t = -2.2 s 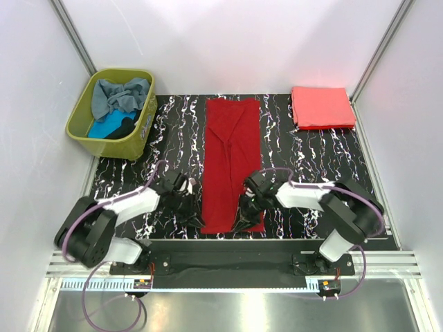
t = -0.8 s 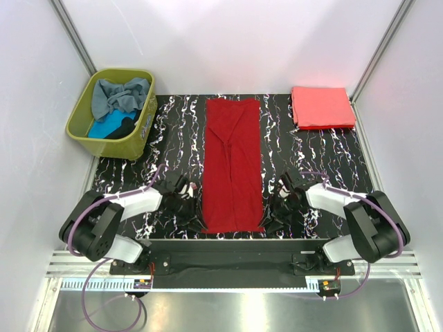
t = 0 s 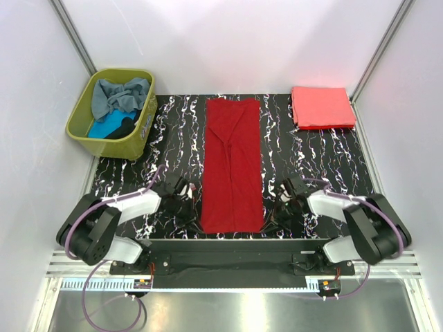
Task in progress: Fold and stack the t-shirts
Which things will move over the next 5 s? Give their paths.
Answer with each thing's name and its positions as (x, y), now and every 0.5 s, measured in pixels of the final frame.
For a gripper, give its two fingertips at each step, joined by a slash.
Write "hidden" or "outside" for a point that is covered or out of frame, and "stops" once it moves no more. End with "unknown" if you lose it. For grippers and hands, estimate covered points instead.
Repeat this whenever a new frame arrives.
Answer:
dark red t-shirt: (233, 166) (234, 166) (233, 145) (233, 143) (233, 143) (233, 142) (233, 142) (233, 143) (233, 145) (236, 157) (237, 158)
left gripper: (204, 231)/(201, 232) (204, 222)/(202, 223) (209, 152)/(207, 154) (207, 147)/(206, 148) (207, 147)/(206, 148) (209, 144)/(205, 148) (214, 155)/(208, 158) (217, 170)/(211, 173) (214, 178)/(209, 181) (211, 192)/(207, 195) (215, 167)/(210, 171)
right gripper: (260, 230)/(263, 232) (262, 221)/(264, 223) (257, 155)/(260, 157) (259, 148)/(261, 150) (258, 147)/(260, 149) (252, 146)/(258, 150) (247, 157)/(254, 160) (246, 173)/(252, 174) (251, 179)/(256, 181) (258, 190)/(262, 193) (252, 168)/(257, 170)

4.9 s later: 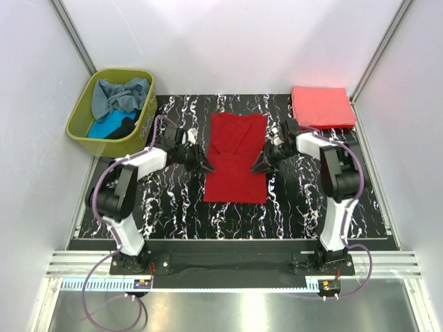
dark red t-shirt: (237, 158) (241, 154) (241, 154) (241, 154) (241, 154) (241, 154) (242, 161) (247, 176) (251, 189) (248, 184) (248, 175)
left gripper: (215, 169)/(210, 172) (215, 159)/(210, 163) (206, 175)/(200, 182) (212, 188)/(205, 198) (214, 191)/(209, 201) (213, 191)/(210, 198) (213, 199)/(211, 202) (219, 211)/(216, 214) (228, 212)/(225, 215) (220, 174)/(217, 177) (226, 148)/(224, 150)
right gripper: (251, 170)/(256, 172) (259, 155)/(264, 159) (270, 164)/(283, 174) (263, 184)/(271, 197) (261, 190)/(265, 203) (262, 192)/(265, 200) (268, 200)/(270, 203) (278, 212)/(280, 215) (284, 221)/(287, 224) (283, 184)/(285, 187) (281, 164)/(283, 166)

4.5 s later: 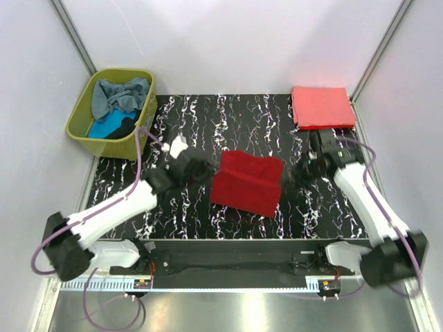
dark red t-shirt: (247, 183) (248, 174) (249, 169) (251, 167) (252, 166) (250, 165) stops
left gripper: (219, 169)/(216, 173) (227, 146)/(224, 149) (230, 136)/(226, 139) (229, 135)/(223, 138) (226, 143)/(217, 145) (230, 141)/(222, 144) (234, 136)/(227, 141) (239, 134)/(232, 138) (230, 129)/(222, 134) (245, 167)/(236, 174) (262, 191)/(257, 197)
right gripper: (282, 180)/(284, 183) (281, 163)/(283, 165) (285, 156)/(288, 159) (292, 156)/(297, 159) (296, 161)/(303, 165) (292, 148)/(299, 151) (288, 134)/(294, 137) (266, 145)/(272, 148) (280, 138)/(284, 145) (289, 149)/(300, 161) (292, 157)/(304, 169)

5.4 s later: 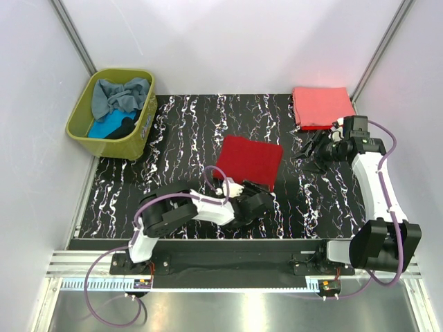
dark red t-shirt: (248, 164) (248, 164) (246, 158) (249, 160) (250, 159) (251, 160) (254, 162) (285, 160) (309, 136) (317, 114) (317, 106)
left gripper: (270, 189)/(267, 196) (268, 189)/(265, 195) (260, 182)/(258, 187) (266, 179)/(264, 184) (267, 176)/(264, 182) (269, 174)/(266, 181) (270, 180)/(266, 188) (251, 181)/(245, 187) (234, 180)/(228, 185) (225, 174)/(219, 179) (223, 176)/(217, 180)
right gripper: (293, 157)/(305, 170) (291, 150)/(306, 165) (283, 151)/(296, 165) (276, 152)/(289, 167) (271, 159)/(281, 173) (272, 157)/(279, 164) (275, 157)/(279, 159) (299, 145)/(303, 147) (317, 117)/(321, 118) (323, 97)/(327, 97) (324, 91)/(329, 91)

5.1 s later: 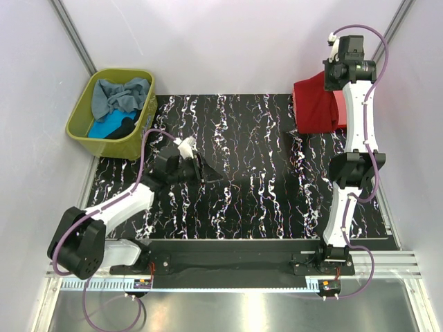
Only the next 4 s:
dark red t-shirt: (316, 104) (312, 101) (312, 103) (315, 103) (320, 104) (326, 104) (328, 106) stops
left gripper: (224, 177)/(217, 181) (226, 177)/(219, 181) (228, 180)/(222, 184) (230, 181)/(224, 184) (232, 180)/(227, 185) (233, 175)/(228, 180) (234, 174)/(229, 179) (232, 174)/(226, 179) (224, 190)/(217, 196)
right gripper: (325, 90)/(329, 91) (321, 87)/(325, 88) (321, 87)/(325, 88) (326, 87)/(331, 87) (334, 89)/(339, 90) (342, 92)/(346, 93) (343, 95)/(350, 97) (331, 78)/(350, 84) (274, 76)/(293, 83)

